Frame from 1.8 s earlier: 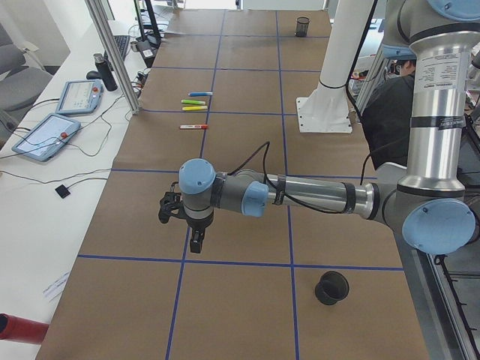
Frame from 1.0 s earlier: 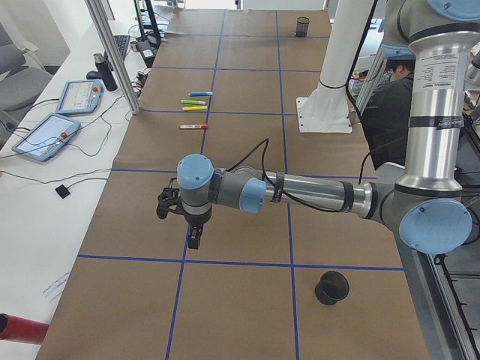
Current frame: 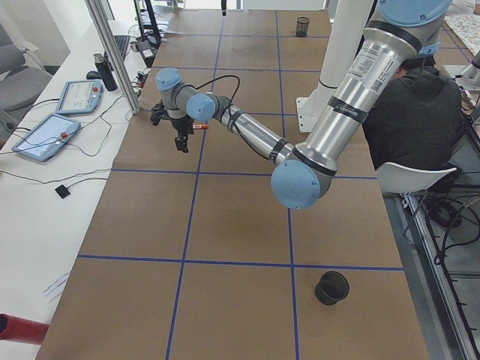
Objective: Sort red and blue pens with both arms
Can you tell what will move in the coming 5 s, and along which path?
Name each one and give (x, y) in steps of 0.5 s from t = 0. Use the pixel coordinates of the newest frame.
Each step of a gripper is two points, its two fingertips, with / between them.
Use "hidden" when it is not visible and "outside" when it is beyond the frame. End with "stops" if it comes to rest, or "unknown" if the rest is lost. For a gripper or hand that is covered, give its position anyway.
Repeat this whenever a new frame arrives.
red and white marker pen: (193, 127) (193, 127) (193, 127) (193, 127) (193, 127) (193, 127) (193, 126) (190, 120) (186, 116) (176, 128) (168, 140)
robot's left gripper: (186, 153)/(191, 136) (192, 131)/(197, 118) (194, 130)/(198, 118) (197, 132)/(201, 121) (199, 131)/(203, 122) (201, 131)/(203, 125) (202, 130)/(204, 126) (201, 125)/(201, 123) (196, 118)/(196, 115) (191, 125)/(191, 123) (180, 141)/(179, 138)
robot's right gripper: (227, 17)/(227, 11) (226, 21)/(226, 15) (225, 23)/(225, 17) (223, 25)/(223, 19) (221, 25)/(220, 19) (221, 26)/(220, 20) (219, 27)/(218, 21) (215, 28)/(214, 21) (208, 35)/(208, 28) (200, 52)/(202, 45) (198, 65)/(200, 57)

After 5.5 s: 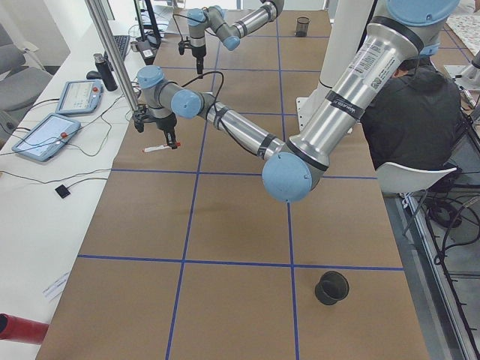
red and white marker pen: (161, 148) (176, 151) (182, 157) (182, 164) (183, 172) (186, 179) (190, 187) (199, 199) (235, 228) (262, 249) hidden
blue marker pen: hidden hidden hidden hidden hidden hidden hidden (193, 80) (190, 65) (189, 50) (191, 34)
robot's left gripper: (175, 148)/(175, 145) (188, 148)/(187, 145) (198, 160)/(197, 157) (199, 169)/(198, 166) (197, 168)/(196, 165) (198, 172)/(197, 169) (200, 176)/(199, 173) (212, 198)/(211, 194) (241, 225)/(239, 221) (289, 246)/(286, 242) (320, 246)/(315, 243)
robot's right gripper: (203, 78)/(203, 69) (204, 87)/(205, 79) (204, 93)/(205, 85) (206, 95)/(206, 89) (209, 97)/(209, 93) (210, 97)/(210, 93) (207, 94)/(207, 92) (203, 82)/(203, 81) (199, 71)/(199, 69) (198, 49)/(198, 48) (199, 34)/(198, 32)

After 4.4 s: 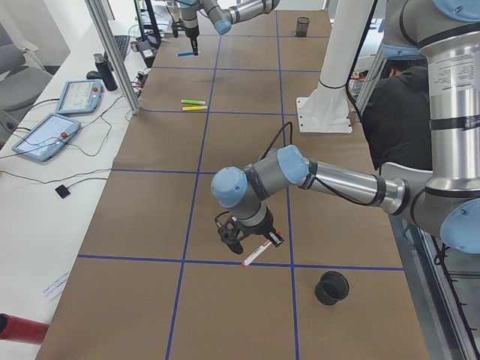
red and white marker pen: (262, 249) hidden hidden hidden hidden hidden hidden (333, 283) stops
blue marker pen: (188, 54) (191, 39) (193, 23) (197, 11) (203, 8) (210, 5) (218, 3) (226, 1) (243, 0) (263, 1) (284, 1)
robot's left gripper: (276, 241)/(273, 237) (314, 249)/(309, 245) (333, 246)/(328, 244) (342, 247)/(336, 245) (346, 254)/(341, 253) (350, 259)/(332, 254) (343, 262)/(315, 252) (308, 252)/(283, 237) (264, 238)/(244, 216) (231, 218)/(216, 192) (211, 214)/(201, 187)
robot's right gripper: (198, 55)/(198, 53) (198, 38)/(198, 36) (201, 22)/(201, 20) (208, 11)/(208, 9) (212, 8)/(212, 6) (220, 6)/(220, 4) outside outside outside outside outside

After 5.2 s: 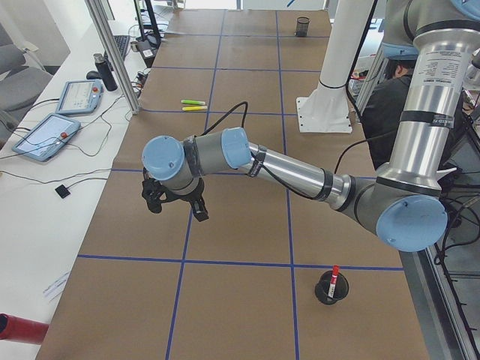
blue marker pen: (292, 2) (298, 3) (301, 6) (304, 9) (306, 14) (303, 24) stops
robot's left gripper: (205, 213)/(196, 186) (193, 213)/(192, 187) (187, 215)/(189, 189) (185, 213)/(188, 188) (186, 213)/(189, 188) (187, 215)/(190, 190) (191, 221)/(193, 196) (190, 223)/(192, 198) (196, 232)/(198, 206) (213, 253)/(214, 226) (215, 255)/(216, 229)
robot's right gripper: outside outside (309, 3)/(309, 2) (314, 5)/(315, 4) (315, 7)/(316, 7) (309, 8)/(314, 7) (292, 7)/(298, 4) (274, 7)/(279, 2) (257, 3)/outside outside outside

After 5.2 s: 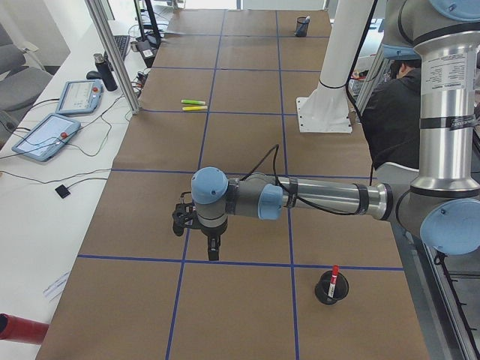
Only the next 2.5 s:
robot's right gripper: outside (233, 4)/outside (234, 9)/(236, 2) stops

